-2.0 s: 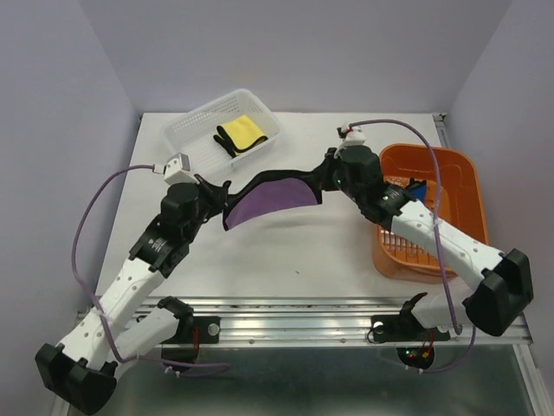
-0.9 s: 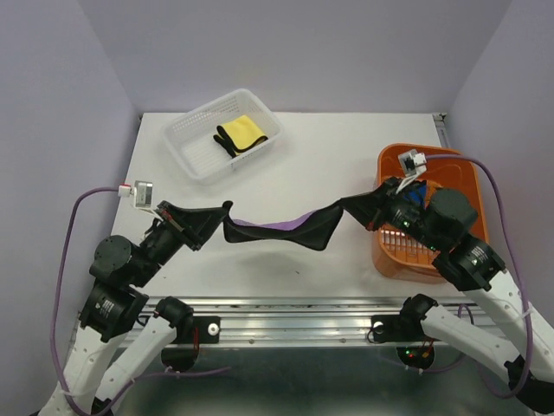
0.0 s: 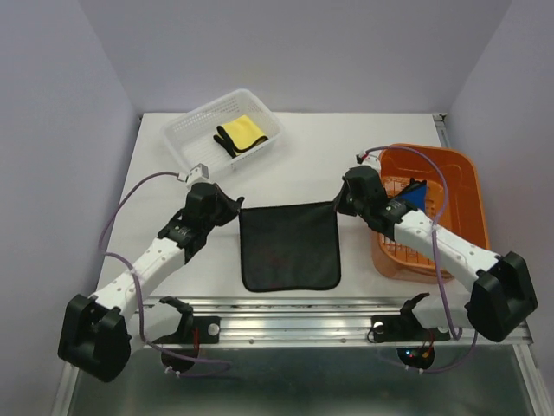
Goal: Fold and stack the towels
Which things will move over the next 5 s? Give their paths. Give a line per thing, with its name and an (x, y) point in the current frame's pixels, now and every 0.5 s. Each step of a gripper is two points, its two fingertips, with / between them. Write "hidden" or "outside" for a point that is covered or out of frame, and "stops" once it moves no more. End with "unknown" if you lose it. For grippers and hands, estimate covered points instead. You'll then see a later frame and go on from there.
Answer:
purple and black towel: (290, 247) (285, 221) (285, 230) (285, 237) stops
robot's left gripper: (238, 203)/(238, 203) (233, 178)/(233, 178) (233, 197)/(233, 197) (234, 220)/(234, 220) (235, 232)/(235, 232) (236, 240)/(236, 240) (234, 242)/(242, 237) (227, 246)/(246, 234) (226, 243)/(248, 232) (242, 240)/(247, 238) (246, 239)/(247, 239)
robot's right gripper: (336, 199)/(336, 199) (332, 176)/(332, 176) (332, 192)/(332, 192) (330, 213)/(330, 213) (330, 226)/(330, 226) (330, 236)/(330, 236) (327, 239)/(338, 239) (318, 239)/(343, 239) (312, 236)/(338, 236) (327, 244)/(343, 246) (333, 247)/(335, 247)

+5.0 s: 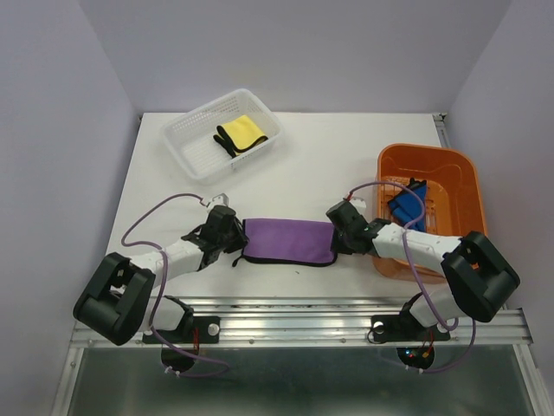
purple and black towel: (287, 241) (288, 241) (281, 241) (276, 241) (273, 241) (271, 242) (271, 242) (271, 242) (271, 242) (270, 242) (266, 241)
robot's left gripper: (246, 239)/(247, 239) (250, 241)/(251, 240) (250, 241)/(251, 240) (251, 242)/(252, 242) (250, 243)/(251, 242) (250, 243)/(252, 242) (237, 250)/(253, 243) (233, 250)/(256, 240) (238, 245)/(261, 236) (240, 244)/(262, 235) (246, 242)/(259, 237)
robot's right gripper: (333, 247)/(335, 247) (329, 237)/(329, 237) (306, 225)/(306, 225) (273, 239)/(273, 239) (256, 236)/(256, 236) (254, 240)/(254, 240) (248, 238)/(256, 238) (246, 210)/(272, 212) (286, 235)/(301, 235) (287, 249)/(291, 249) (278, 247)/(282, 246)

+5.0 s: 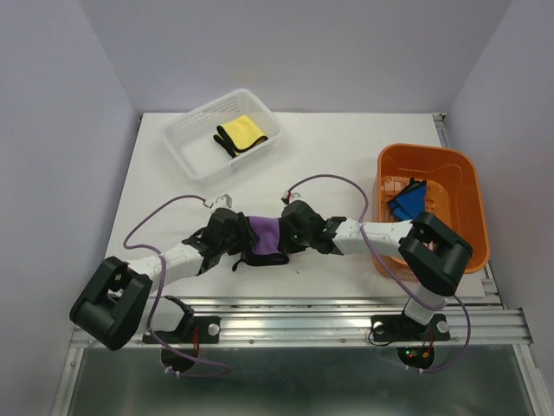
purple and black towel: (266, 241) (265, 241) (257, 231) (249, 200) (242, 145) (237, 118) (242, 115) (246, 113) (250, 117) (248, 121) (245, 125)
robot's left gripper: (246, 242)/(259, 237) (250, 242)/(250, 242) (246, 230)/(246, 230) (246, 202)/(246, 202) (232, 134)/(232, 134) (236, 110)/(236, 110) (240, 100)/(240, 100) (240, 107)/(240, 107) (242, 108)/(242, 108) (238, 120)/(238, 120) (237, 126)/(237, 126)
robot's right gripper: (278, 247)/(282, 246) (278, 246)/(283, 245) (292, 236)/(301, 236) (302, 226)/(328, 228) (312, 221)/(341, 225) (316, 214)/(345, 218) stops

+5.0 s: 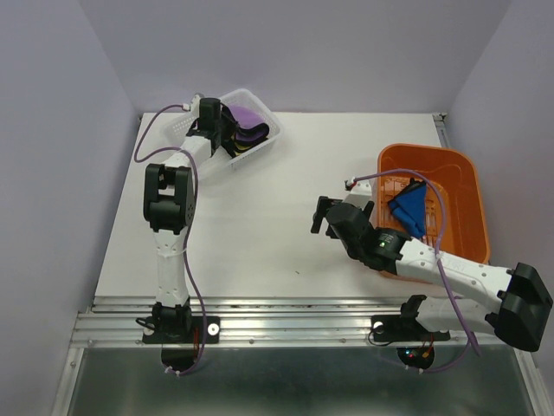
robot's left gripper: (237, 126)/(237, 126) (231, 139)/(239, 128) (220, 145)/(237, 128) (219, 119)/(240, 105) (238, 122)/(261, 117) (236, 115)/(261, 119) (226, 121)/(249, 124) (227, 130)/(250, 133) (226, 132)/(249, 134) (210, 78)/(239, 77) (225, 181)/(250, 179)
robot's right gripper: (315, 214)/(345, 217) (315, 214)/(345, 217) (314, 215)/(344, 217) (313, 216)/(343, 218) (313, 217)/(343, 219) (313, 220)/(343, 221) (313, 222)/(343, 222) (313, 222)/(343, 223) (313, 219)/(343, 220) (320, 193)/(351, 198) (414, 162)/(444, 180)

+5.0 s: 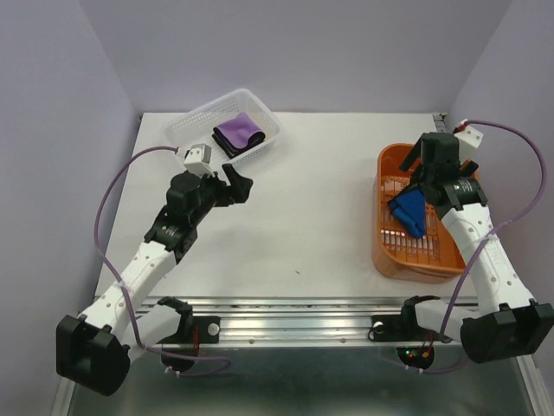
blue and black towel: (409, 206) (409, 206) hidden hidden hidden (402, 195) (403, 188) (402, 163) (374, 137) (283, 160) (287, 217)
orange plastic bin: (430, 212) (430, 212) (430, 212) (430, 212) (430, 210) (423, 204) (419, 202) stops
robot's left gripper: (225, 181)/(250, 179) (227, 193)/(251, 189) (227, 192)/(251, 188) (226, 192)/(250, 188) (225, 192)/(250, 187) (225, 192)/(249, 188) (224, 192)/(249, 188) (224, 192)/(249, 187) (220, 191)/(245, 186) (205, 208)/(227, 195) (215, 230)/(237, 217)
robot's right gripper: (414, 163)/(444, 181) (394, 209)/(420, 226) (388, 219)/(413, 236) (386, 217)/(410, 234) (386, 216)/(411, 232) (396, 218)/(403, 223) (404, 206)/(404, 206) (420, 161)/(420, 161) (395, 91)/(395, 91) (322, 161)/(329, 161) (318, 194)/(346, 190)

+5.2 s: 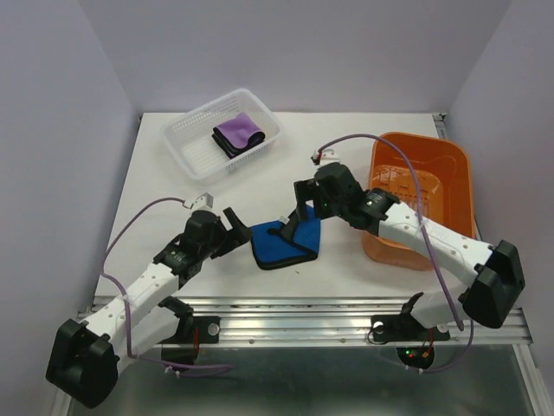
blue and black towel: (288, 240) (288, 240) (287, 241) (287, 241) (288, 241) (290, 242) (290, 242) (290, 240) (288, 220) (284, 208) (281, 224)
robot's left gripper: (230, 242)/(251, 232) (247, 236)/(267, 228) (247, 234)/(267, 227) (253, 230)/(274, 223) (266, 230)/(287, 225) (273, 232)/(294, 229) (279, 233)/(294, 232) (285, 229)/(285, 229) (266, 186)/(266, 186) (238, 190)/(238, 190) (246, 200)/(246, 200)
robot's right gripper: (299, 208)/(328, 200) (291, 227)/(319, 224) (294, 233)/(312, 232) (300, 232)/(313, 231) (309, 233)/(324, 232) (319, 240)/(325, 239) (318, 239)/(323, 239) (318, 239)/(322, 239) (323, 210)/(326, 210) (314, 203)/(316, 202) (316, 195)/(318, 194)

